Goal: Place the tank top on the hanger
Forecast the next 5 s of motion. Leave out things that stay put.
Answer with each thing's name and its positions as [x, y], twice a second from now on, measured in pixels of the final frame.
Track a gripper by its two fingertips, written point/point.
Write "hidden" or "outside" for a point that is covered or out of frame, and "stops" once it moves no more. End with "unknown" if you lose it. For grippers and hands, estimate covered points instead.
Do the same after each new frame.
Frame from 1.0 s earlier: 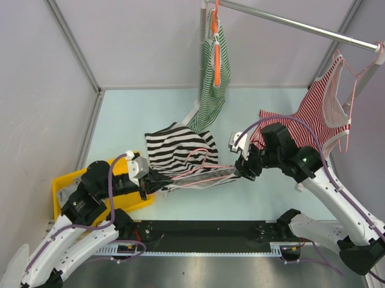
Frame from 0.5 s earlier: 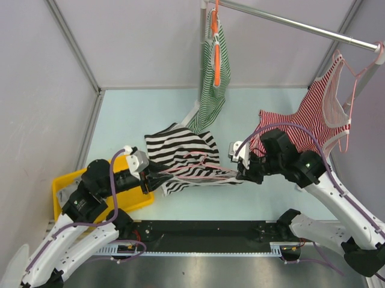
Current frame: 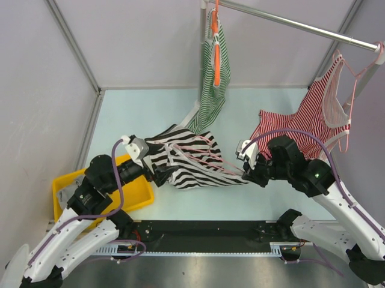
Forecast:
black-and-white striped tank top: [189, 159] [209, 149] [227, 148] [251, 136] [268, 117] [271, 109] [274, 102] [277, 106] [282, 109] stops
pink wire hanger: [203, 157] [231, 129] [251, 124] [275, 108] [293, 82] [301, 66] [313, 57] [322, 65] [329, 72] [325, 71] [324, 70]
orange plastic hanger: [216, 43] [216, 43] [217, 43] [218, 43] [221, 43] stops
robot's left gripper: [163, 146]/[178, 165] [150, 136]/[169, 150] [150, 136]/[170, 150] [150, 137]/[170, 150] [149, 137]/[169, 151] [148, 138]/[168, 152] [149, 138]/[168, 153] [152, 139]/[171, 154] [155, 141]/[173, 157] [155, 141]/[173, 157] [155, 138]/[174, 150]
robot's right gripper: [243, 176]/[243, 176] [265, 161]/[265, 161] [282, 158]/[282, 158] [302, 148]/[302, 148] [313, 129]/[313, 129] [310, 114]/[311, 114] [313, 102]/[313, 102] [314, 112]/[315, 112] [317, 118]/[317, 118] [308, 113]/[332, 120] [299, 105]/[328, 104]

